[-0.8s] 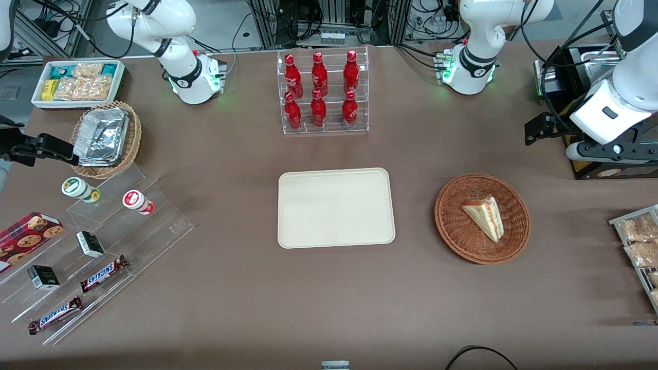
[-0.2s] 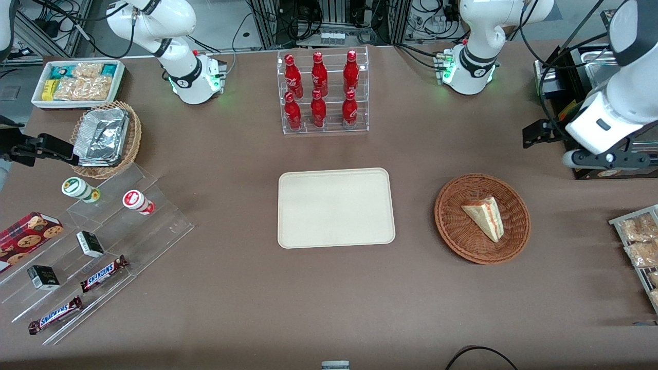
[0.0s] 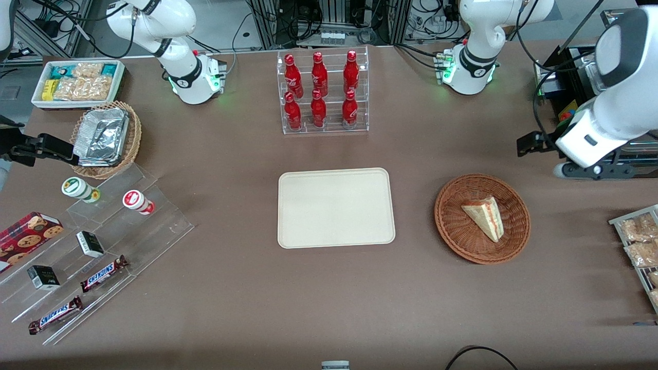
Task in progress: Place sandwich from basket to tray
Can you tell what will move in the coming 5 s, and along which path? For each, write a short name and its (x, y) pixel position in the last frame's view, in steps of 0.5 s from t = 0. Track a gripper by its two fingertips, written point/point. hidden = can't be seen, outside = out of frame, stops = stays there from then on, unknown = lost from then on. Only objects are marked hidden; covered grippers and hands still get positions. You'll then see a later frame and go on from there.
triangular sandwich: (485, 217) (485, 217) (485, 217) (485, 217) (485, 217) (476, 216) (463, 214) (449, 212) (407, 213) (361, 213) (343, 208)
gripper: (520, 154)/(557, 155) (497, 181)/(529, 181) (489, 197)/(518, 190) (486, 209)/(505, 190) (479, 214)/(496, 195) (475, 216)/(490, 199) (480, 210)/(486, 203) (464, 201)/(468, 198) (401, 198)/(406, 196) (352, 197)/(357, 195) (333, 193)/(338, 191)

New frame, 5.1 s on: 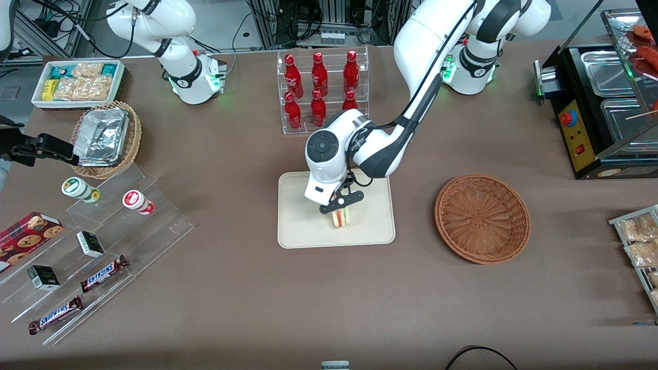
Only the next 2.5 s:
gripper: (334, 193)/(338, 192) (335, 196)/(341, 192) (323, 201)/(347, 190) (344, 193)/(373, 181) (416, 203)/(449, 191) (479, 187)/(516, 182)

